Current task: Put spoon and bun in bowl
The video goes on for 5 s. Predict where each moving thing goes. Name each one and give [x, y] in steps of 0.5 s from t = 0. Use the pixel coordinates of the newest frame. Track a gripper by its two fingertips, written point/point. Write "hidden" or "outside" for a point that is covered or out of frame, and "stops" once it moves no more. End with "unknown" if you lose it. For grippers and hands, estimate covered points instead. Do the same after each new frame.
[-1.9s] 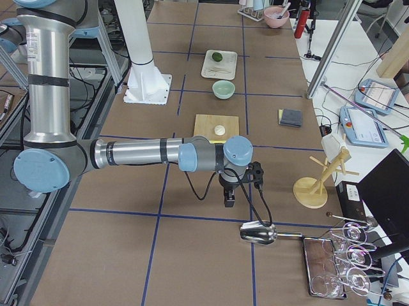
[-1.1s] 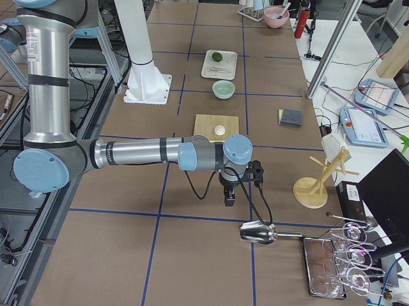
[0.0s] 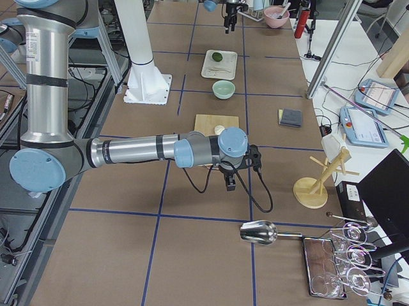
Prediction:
white spoon: [219, 69] [219, 69] [219, 69] [219, 69] [219, 68] [219, 68] [218, 82] [217, 87] [217, 89] [217, 89] hidden
robot's left gripper: [231, 33]/[225, 36] [227, 59]/[222, 64] [228, 66]/[223, 71] [226, 70]/[224, 72] [225, 70]/[224, 71] [227, 72]/[227, 72] [227, 85]/[227, 86] [230, 87]/[229, 90] [232, 86]/[231, 89] [237, 71]/[234, 74] [237, 56]/[234, 59]
robot's right gripper: [224, 164]/[228, 185] [222, 165]/[224, 186] [222, 165]/[224, 186] [222, 165]/[224, 186] [222, 165]/[223, 186] [221, 164]/[223, 185] [221, 163]/[223, 184] [220, 162]/[222, 184] [220, 161]/[222, 182] [220, 152]/[222, 171] [219, 131]/[218, 147]

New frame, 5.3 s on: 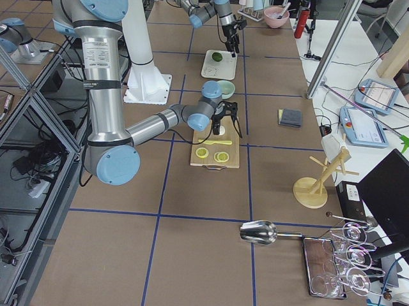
white round bun: [220, 130] [220, 130] [220, 130] [221, 128] [221, 108] [221, 88] hidden hidden hidden hidden hidden
robot's left gripper: [237, 54]/[233, 58] [237, 54]/[233, 58] [237, 54]/[233, 58] [237, 53]/[233, 58] [237, 50]/[233, 54] [237, 44]/[232, 48] [236, 43]/[232, 48] [236, 42]/[232, 46] [242, 25]/[237, 29] outside/[239, 5] outside
robot's right gripper: [219, 119]/[217, 134] [219, 119]/[217, 131] [217, 124]/[216, 134] [218, 127]/[218, 128] [223, 103]/[222, 104] [218, 85]/[218, 86] [220, 83]/[219, 87] [222, 81]/[219, 92] [221, 106]/[219, 120] [226, 146]/[228, 165] [224, 165]/[227, 185]

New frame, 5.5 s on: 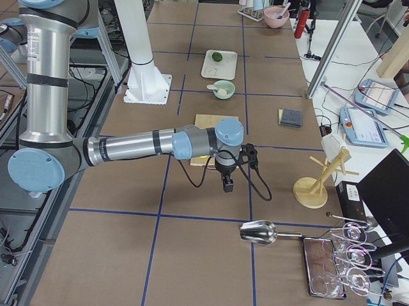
robot's right gripper: [221, 168]/[226, 189] [221, 170]/[225, 190] [217, 180]/[222, 202] [216, 183]/[221, 205] stops

